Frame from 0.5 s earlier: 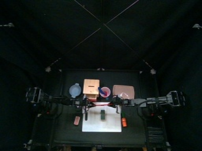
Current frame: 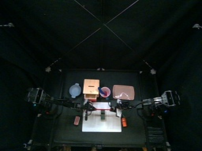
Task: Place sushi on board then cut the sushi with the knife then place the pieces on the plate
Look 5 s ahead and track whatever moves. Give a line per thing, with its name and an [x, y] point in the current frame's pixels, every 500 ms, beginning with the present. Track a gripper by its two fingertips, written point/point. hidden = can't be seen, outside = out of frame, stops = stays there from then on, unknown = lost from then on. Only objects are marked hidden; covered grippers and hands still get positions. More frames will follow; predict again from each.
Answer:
red knife: [103, 110] [103, 111] [104, 111] [104, 112] [104, 113] [104, 113] [104, 114] [104, 115] [104, 116] [104, 117] [104, 119]
robot's left gripper: [95, 109]/[94, 111] [98, 111]/[97, 113] [98, 111]/[97, 114] [98, 112]/[97, 114] [98, 111]/[98, 113] [98, 114]/[97, 116] [98, 114]/[97, 116] [98, 115]/[97, 117] [98, 115]/[98, 117] [98, 119]/[97, 121] [98, 119]/[97, 121]
robot's right gripper: [113, 111]/[113, 111] [115, 112]/[115, 111] [115, 112]/[115, 111] [115, 113]/[115, 112] [115, 112]/[115, 111] [115, 115]/[115, 114] [115, 115]/[115, 114] [115, 116]/[115, 116] [115, 115]/[115, 115] [115, 118]/[115, 117] [115, 118]/[115, 118]

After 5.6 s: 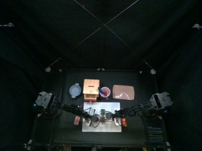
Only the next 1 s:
red knife: [104, 119] [104, 115] [103, 112]
robot's left gripper: [98, 120]/[97, 122] [99, 115]/[98, 117] [100, 109]/[98, 116]
robot's right gripper: [115, 119]/[115, 119] [114, 114]/[114, 113] [113, 112]/[113, 111]

